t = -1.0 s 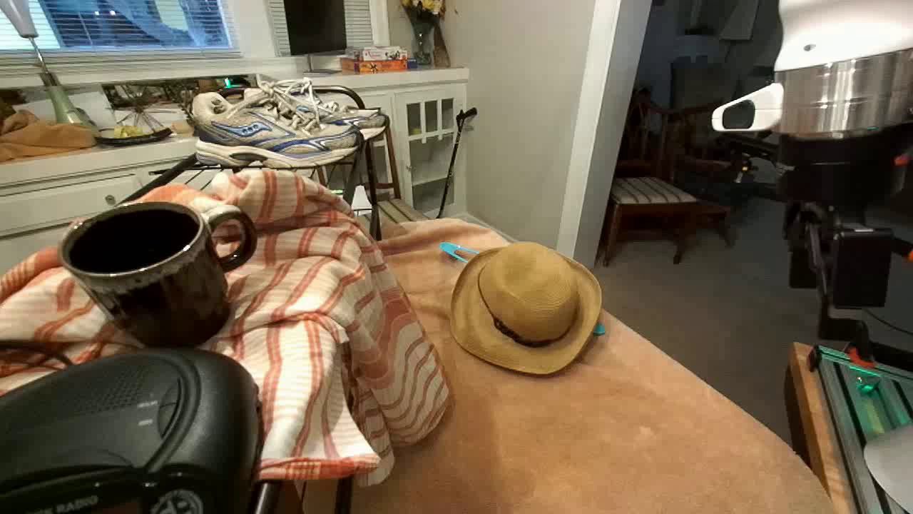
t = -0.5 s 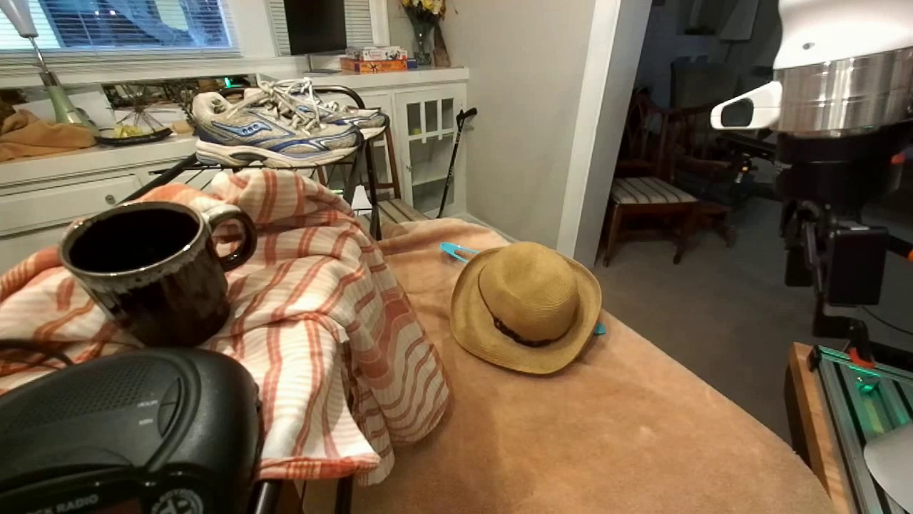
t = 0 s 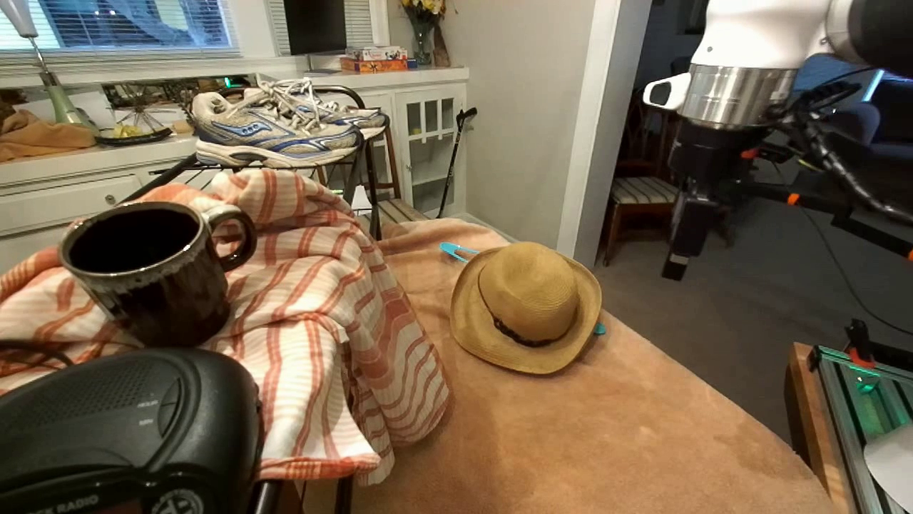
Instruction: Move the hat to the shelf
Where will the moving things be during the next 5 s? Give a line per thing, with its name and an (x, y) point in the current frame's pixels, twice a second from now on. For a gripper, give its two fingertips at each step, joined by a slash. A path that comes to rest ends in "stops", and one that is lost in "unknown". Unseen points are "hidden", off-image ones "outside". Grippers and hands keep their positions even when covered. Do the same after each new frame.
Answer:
straw hat: (525, 307) (525, 307) (525, 307) (525, 307) (525, 307) (525, 307) (525, 302) (526, 270) (508, 213) (457, 152) (407, 90)
gripper: (674, 245)/(672, 277) (614, 235)/(605, 256) (578, 239)/(565, 257) (571, 245)/(558, 262) (570, 240)/(555, 257) (560, 255)/(552, 264) (550, 262)/(549, 263) (545, 230)/(544, 231) (552, 165)/(551, 166) (546, 89)/(546, 88) outside

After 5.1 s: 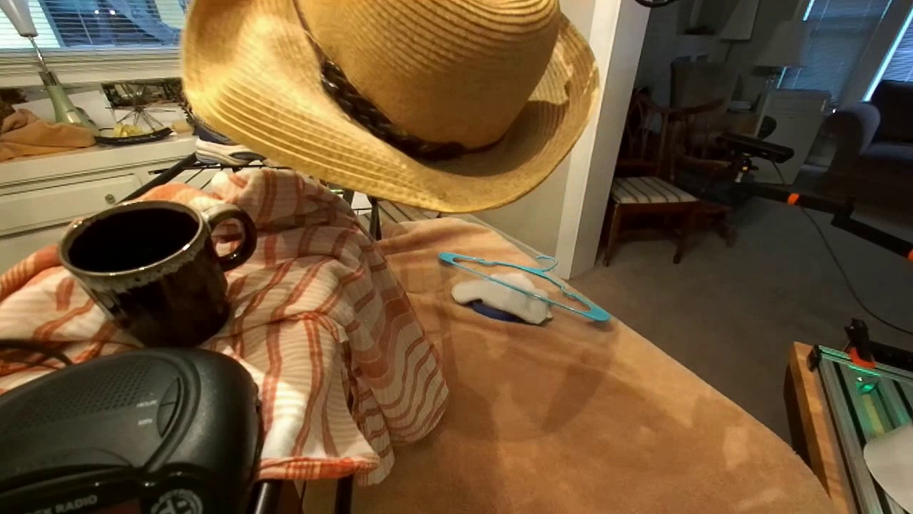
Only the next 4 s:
straw hat: (394, 74) (314, 99) (235, 123) (166, 155) (141, 209) (142, 249) (157, 266) (170, 267) (184, 268)
gripper: outside outside outside outside (229, 55)/(227, 45) (229, 97)/(219, 65) (282, 51)/outside (377, 18)/outside (508, 10)/(513, 30)

